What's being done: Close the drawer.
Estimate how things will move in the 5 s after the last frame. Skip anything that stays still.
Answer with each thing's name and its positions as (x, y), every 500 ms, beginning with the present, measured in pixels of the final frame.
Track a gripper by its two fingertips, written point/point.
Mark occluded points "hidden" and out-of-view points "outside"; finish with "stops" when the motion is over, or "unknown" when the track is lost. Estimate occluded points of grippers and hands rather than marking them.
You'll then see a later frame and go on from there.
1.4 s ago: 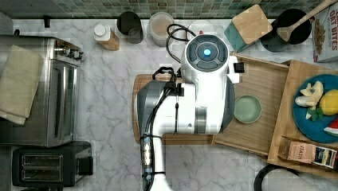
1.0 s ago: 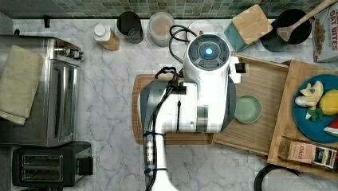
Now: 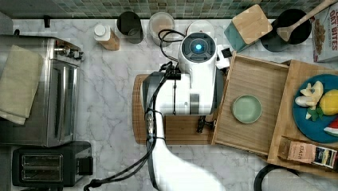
wooden drawer with black handle: (250, 104) (250, 104) (250, 104) (251, 104) (252, 104) (256, 105) (263, 107) (283, 111) (290, 113) (295, 114) (298, 115)
gripper: (197, 80)/(193, 78) (191, 77)/(187, 75) (192, 74)/(189, 72) (201, 77)/(197, 75) (206, 86)/(202, 84) (214, 90)/(210, 89) (240, 81)/(235, 80) (265, 91)/(261, 90) (269, 97)/(265, 96) (268, 100)/(263, 100) (270, 100)/(266, 100)

